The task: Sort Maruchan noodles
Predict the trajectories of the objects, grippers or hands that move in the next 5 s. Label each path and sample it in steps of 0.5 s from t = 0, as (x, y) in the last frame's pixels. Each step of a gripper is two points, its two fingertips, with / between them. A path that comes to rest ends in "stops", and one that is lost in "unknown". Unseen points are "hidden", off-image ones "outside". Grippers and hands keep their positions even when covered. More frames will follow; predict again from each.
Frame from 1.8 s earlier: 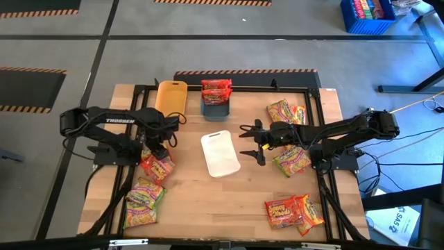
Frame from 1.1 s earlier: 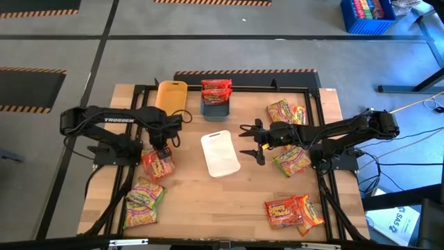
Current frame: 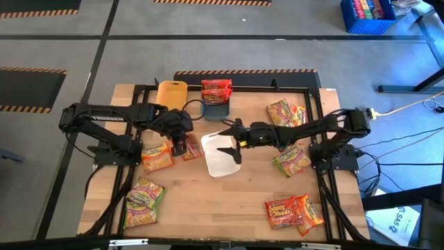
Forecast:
red noodle packet: (187, 147) (191, 146) (195, 142) (200, 138) (204, 135) (229, 120) (236, 115) (235, 115) (232, 114) (230, 111) (220, 98)
robot's left gripper: (187, 138)/(187, 138) (190, 136)/(190, 136) (193, 135)/(193, 135) (198, 134)/(198, 134) (195, 123)/(197, 131) (194, 114)/(197, 125) (215, 109)/(217, 121) (224, 114)/(225, 125) (227, 114)/(228, 121) (225, 115)/(226, 120) (209, 99)/(210, 103)
robot's right gripper: (217, 148)/(218, 134) (201, 146)/(204, 133) (198, 149)/(201, 137) (199, 145)/(200, 140) (207, 140)/(208, 135) (232, 124)/(233, 118) (238, 120)/(238, 114) (233, 121)/(233, 114) (231, 120)/(231, 113) (232, 122)/(231, 109) (240, 128)/(239, 114)

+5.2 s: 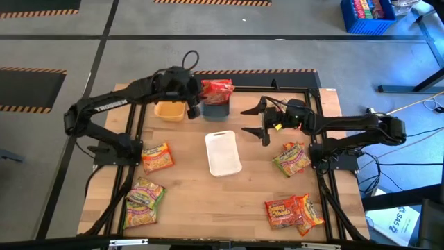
red noodle packet: (216, 93) (214, 94) (214, 103) stops
red noodle packet: (284, 212) (284, 212) (284, 212) (284, 212) (284, 212) (284, 212) (284, 212) (284, 212) (284, 212) (283, 212) (274, 207)
robot's left gripper: (205, 93)/(206, 97) (203, 95)/(204, 99) (207, 101)/(207, 104) (209, 101)/(209, 105) (208, 97)/(208, 104) (204, 91)/(205, 99) (193, 119)/(194, 128) (204, 138)/(203, 147) (206, 147)/(204, 155) (205, 169)/(202, 178) (205, 178)/(203, 186)
robot's right gripper: (241, 128)/(241, 114) (241, 125)/(242, 111) (241, 125)/(242, 111) (241, 125)/(242, 111) (241, 125)/(242, 111) (241, 125)/(242, 112) (242, 128)/(242, 114) (242, 141)/(242, 128) (265, 178)/(268, 167) (272, 212)/(276, 203) (264, 215)/(270, 206)

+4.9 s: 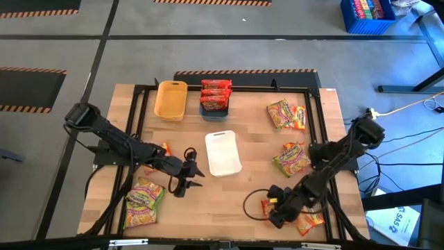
red noodle packet: (280, 210) (251, 194) (247, 187) (246, 187) (246, 193) (246, 194) (245, 194) (243, 192) (242, 189) stops
robot's left gripper: (205, 178)/(202, 186) (207, 176)/(205, 184) (210, 178)/(208, 187) (216, 187)/(214, 195) (217, 188)/(214, 197) (225, 193)/(223, 201) (232, 196)/(228, 203) (235, 190)/(232, 198) (235, 190)/(232, 198) (235, 191)/(232, 198) (215, 190)/(212, 198)
robot's right gripper: (268, 218)/(274, 209) (241, 199)/(246, 189) (246, 183)/(250, 172) (248, 175)/(253, 166) (253, 194)/(256, 185) (252, 193)/(256, 184) (248, 195)/(252, 187) (244, 197)/(247, 188) (239, 193)/(242, 185) (239, 189)/(240, 186) (240, 192)/(240, 189)

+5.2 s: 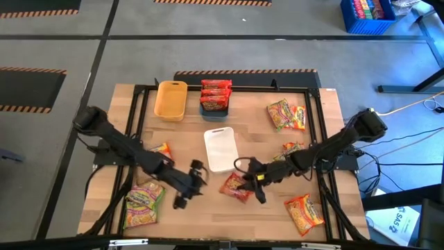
red noodle packet: (237, 187) (227, 152) (218, 116) (215, 105) (217, 110) stops
robot's left gripper: (206, 185)/(203, 193) (198, 164)/(196, 173) (202, 152)/(200, 160) (203, 144)/(202, 152) (203, 144)/(202, 152) (203, 144)/(202, 152) (204, 144)/(202, 152) (205, 143)/(204, 151) stops
robot's right gripper: (236, 187)/(236, 182) (223, 143)/(224, 138) (218, 107)/(218, 102) (213, 105)/(214, 100) (216, 111)/(216, 107) (216, 116)/(217, 107) (239, 123)/(240, 111) (270, 133)/(274, 124) (288, 140)/(293, 132) (279, 150)/(282, 142) (284, 158)/(287, 150)

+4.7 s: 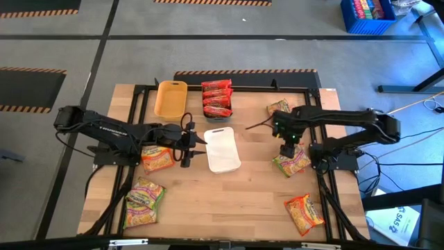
robot's right gripper: (283, 154)/(286, 146) (285, 158)/(288, 150) (286, 158)/(287, 154) (286, 156)/(286, 156) (273, 146)/(273, 146) (275, 149)/(277, 144) (261, 146)/(265, 135) (274, 159)/(276, 149) (278, 167)/(279, 157) (282, 169)/(282, 164) (282, 165)/(282, 165)

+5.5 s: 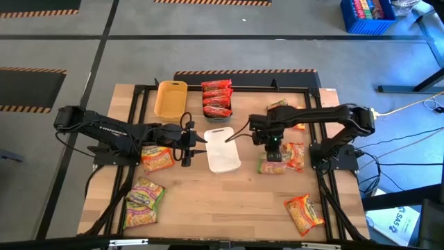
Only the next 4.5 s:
green and yellow noodle packet: (274, 162) (266, 159) (266, 159) (264, 165) (261, 172) (259, 168) (252, 150) (232, 137) (224, 131) (224, 131)
robot's left gripper: (207, 143)/(207, 151) (207, 143)/(207, 151) (210, 144)/(209, 153) (213, 147)/(212, 155) (214, 147)/(213, 155) (214, 147)/(213, 155) (212, 146)/(212, 154) (203, 144)/(203, 152) (202, 142)/(202, 150) (201, 135)/(202, 142)
robot's right gripper: (269, 155)/(269, 155) (266, 144)/(266, 143) (266, 156)/(267, 147) (266, 165)/(267, 157) (260, 171)/(261, 167) (257, 167)/(257, 166) (255, 151)/(255, 150) (232, 127)/(232, 126) (225, 133)/(225, 131) (226, 129)/(226, 128)

